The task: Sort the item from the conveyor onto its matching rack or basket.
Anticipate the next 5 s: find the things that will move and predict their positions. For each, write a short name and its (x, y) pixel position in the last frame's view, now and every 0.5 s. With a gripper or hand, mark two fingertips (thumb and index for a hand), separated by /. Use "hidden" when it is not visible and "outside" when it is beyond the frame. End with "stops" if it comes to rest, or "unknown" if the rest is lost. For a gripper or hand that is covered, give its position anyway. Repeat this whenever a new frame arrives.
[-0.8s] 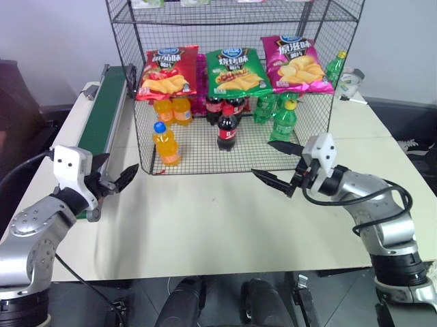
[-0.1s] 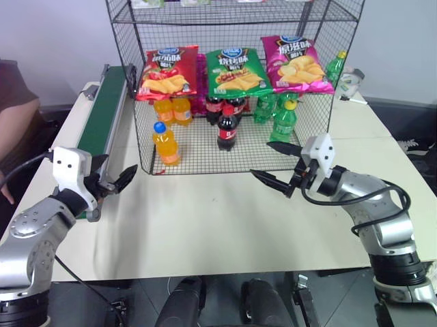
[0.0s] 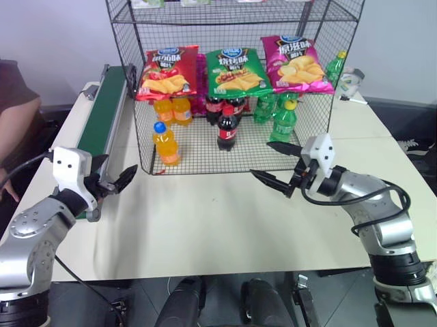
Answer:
orange soda bottle with blue cap: (166, 144) (166, 144) (137, 113) (108, 82) (91, 55) (101, 62) (99, 73) (93, 86) (87, 99) (80, 113) (72, 130)
left gripper: (109, 155)/(137, 165) (107, 159)/(137, 168) (104, 155)/(134, 165) (100, 152)/(131, 161) (95, 148)/(127, 157) (72, 146)/(105, 154) (36, 149)/(76, 151) (32, 150)/(73, 150) (35, 149)/(76, 150) stops
right gripper: (249, 170)/(266, 143) (249, 171)/(266, 144) (251, 169)/(268, 142) (254, 167)/(270, 139) (255, 165)/(272, 137) (251, 161)/(268, 134) (236, 165)/(252, 137) (227, 170)/(243, 141) (221, 174)/(237, 144) (216, 177)/(233, 147) (216, 177)/(232, 147)
human hand: (1, 200)/(18, 201) (3, 168)/(13, 170) (26, 121)/(37, 122) (50, 74)/(62, 73) (74, 37)/(87, 35) (70, 38)/(93, 31) outside outside outside outside outside

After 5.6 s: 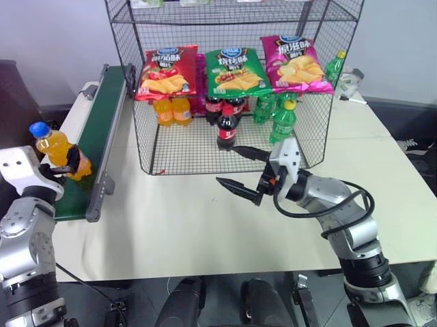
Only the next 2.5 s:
orange soda bottle with blue cap: (61, 151) (94, 151) (137, 146) (175, 140) (175, 138) (175, 136)
left gripper: (38, 146)/(75, 146) (76, 143)/(108, 142) (121, 138)/(148, 138) (163, 133)/(184, 133) (160, 130)/(183, 130) (157, 127)/(182, 127)
right gripper: (216, 178)/(231, 148) (225, 173)/(241, 144) (236, 166)/(253, 138) (244, 161)/(264, 134) stops

